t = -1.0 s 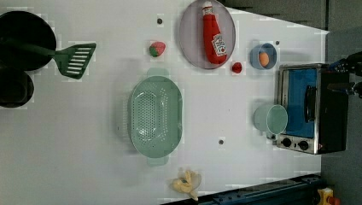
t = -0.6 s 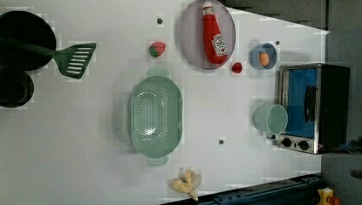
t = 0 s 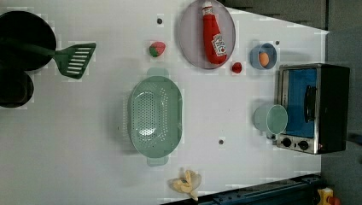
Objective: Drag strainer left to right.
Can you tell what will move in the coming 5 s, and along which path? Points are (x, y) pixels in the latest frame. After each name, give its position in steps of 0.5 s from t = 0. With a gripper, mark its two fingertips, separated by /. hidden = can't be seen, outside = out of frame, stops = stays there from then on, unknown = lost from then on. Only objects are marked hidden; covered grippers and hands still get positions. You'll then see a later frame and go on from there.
green oval strainer: (156, 117) (156, 117) (156, 117) (156, 117) (156, 117) (159, 116) (171, 113) (190, 111) (203, 109) (218, 108) (234, 109)
black two-finger gripper: (346, 136)/(347, 144) (201, 132)/(220, 153) (169, 122)/(185, 149) (163, 116)/(175, 142) (156, 110)/(165, 135) (163, 101)/(168, 127) (178, 98)/(182, 123) (193, 96)/(197, 121) (207, 96)/(209, 119) (219, 95)/(221, 119) (232, 99)/(233, 121)

